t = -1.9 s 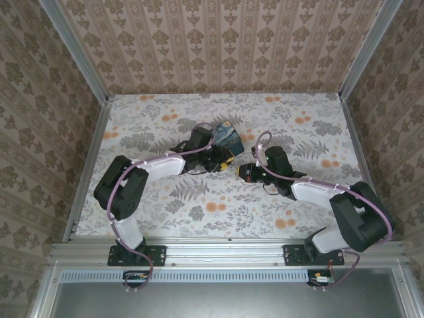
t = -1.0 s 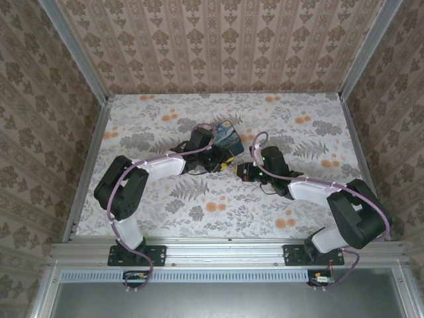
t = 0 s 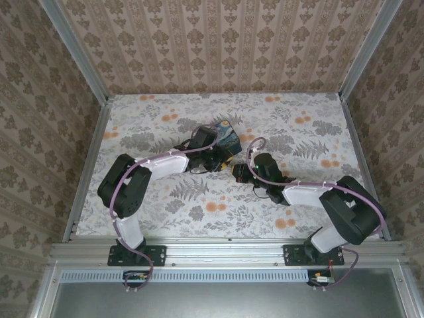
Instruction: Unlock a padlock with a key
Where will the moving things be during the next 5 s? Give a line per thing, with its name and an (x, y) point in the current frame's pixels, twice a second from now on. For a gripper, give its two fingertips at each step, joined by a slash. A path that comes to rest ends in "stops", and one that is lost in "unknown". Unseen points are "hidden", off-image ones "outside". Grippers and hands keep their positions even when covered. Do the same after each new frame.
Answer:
small silver key: (231, 167) (230, 167) (232, 166) (234, 165) (235, 164) (237, 162) (237, 162) stops
robot's right gripper: (232, 166)/(232, 166) (230, 166)/(230, 166) (233, 166)/(233, 166) (233, 164)/(233, 164) (235, 163)/(235, 163) (236, 162)/(237, 162) (235, 162)/(236, 162) (235, 160)/(235, 160) stops

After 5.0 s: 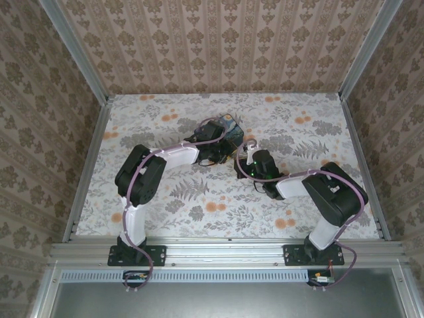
robot's right gripper: (234, 159)/(235, 159) (233, 155)/(236, 154) (233, 152)/(236, 152) (238, 154)/(241, 154) (236, 156)/(239, 157) (235, 158)/(237, 158) (235, 157)/(236, 157) (234, 156)/(235, 156) (235, 156)/(239, 157) (246, 158)/(251, 157) (224, 175)/(229, 168)

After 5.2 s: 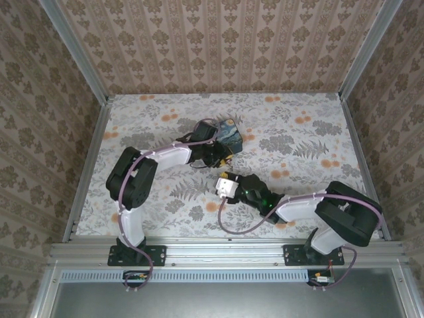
robot's right gripper: (217, 182)/(221, 173) (231, 172)/(234, 164) (227, 175)/(229, 168) (222, 171)/(224, 166) (223, 170)/(225, 165) (225, 167)/(226, 165) (226, 169)/(227, 167) (222, 164)/(223, 163) (227, 162)/(230, 160) (221, 169)/(226, 166) (222, 168)/(224, 167)

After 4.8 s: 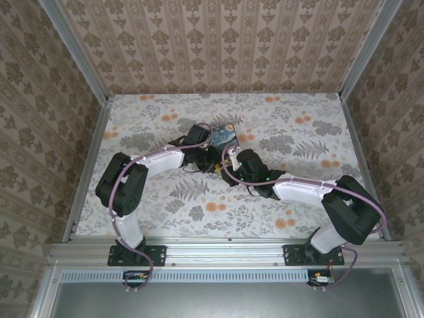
robot's right gripper: (221, 169)/(225, 167) (225, 167)/(225, 167) (230, 167)/(231, 167) (228, 160)/(233, 160) (221, 170)/(227, 169) (222, 170)/(225, 169) (223, 167)/(224, 167) (222, 165)/(222, 165) (224, 164)/(224, 164) (243, 159)/(245, 163) (229, 168)/(234, 161)

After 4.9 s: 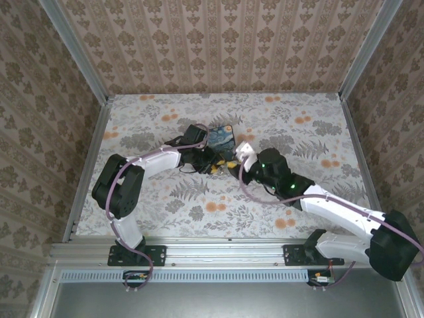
robot's left gripper: (219, 168)/(223, 163) (217, 170)/(221, 166) (216, 170)/(220, 165) (216, 170)/(220, 165) (216, 169)/(220, 165) (216, 169)/(220, 165) (216, 166)/(219, 162) (219, 162)/(222, 157) (226, 158)/(229, 153) (226, 160)/(229, 155) (223, 163)/(226, 159)
robot's right gripper: (229, 161)/(235, 154) (226, 174)/(227, 166) (219, 172)/(219, 164) (219, 174)/(218, 166) (218, 173)/(218, 166) (219, 171)/(218, 166) (218, 166)/(218, 164) (223, 161)/(223, 160) (230, 160)/(231, 160) (237, 157)/(238, 158) (230, 161)/(239, 162)

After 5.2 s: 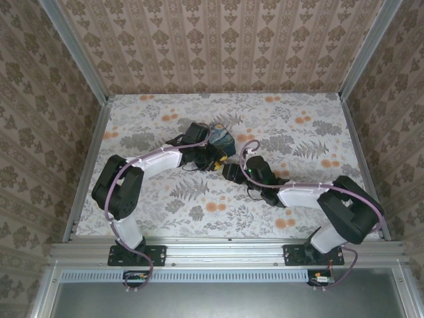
blue Starry Night box: (213, 145) (211, 145) (210, 145) (211, 145) (214, 146) (216, 154) (220, 174) (223, 166) (223, 170) stops
small metal padlock: (220, 163) (219, 161) (219, 161) (220, 159) (223, 153) (221, 155) (220, 164) (221, 160) (225, 160) stops
small silver key: (224, 167) (223, 164) (222, 164) (225, 162) (229, 157) (229, 155) (229, 158) (230, 156) (233, 158) stops
robot's left gripper: (222, 164)/(225, 159) (222, 163)/(225, 158) (221, 160)/(224, 155) (213, 163)/(219, 153) (188, 159)/(200, 148) (175, 146)/(191, 140) (185, 144)/(199, 138) (204, 142)/(214, 150) (219, 148)/(224, 164) (227, 149)/(230, 166) (231, 157)/(232, 163)
robot's right gripper: (224, 165)/(234, 166) (222, 159)/(228, 160) (223, 156)/(223, 157) (230, 159)/(231, 159) (234, 157)/(235, 157) (231, 155)/(232, 154) (233, 157)/(234, 156) (235, 153)/(236, 153) (236, 154)/(237, 154) stops

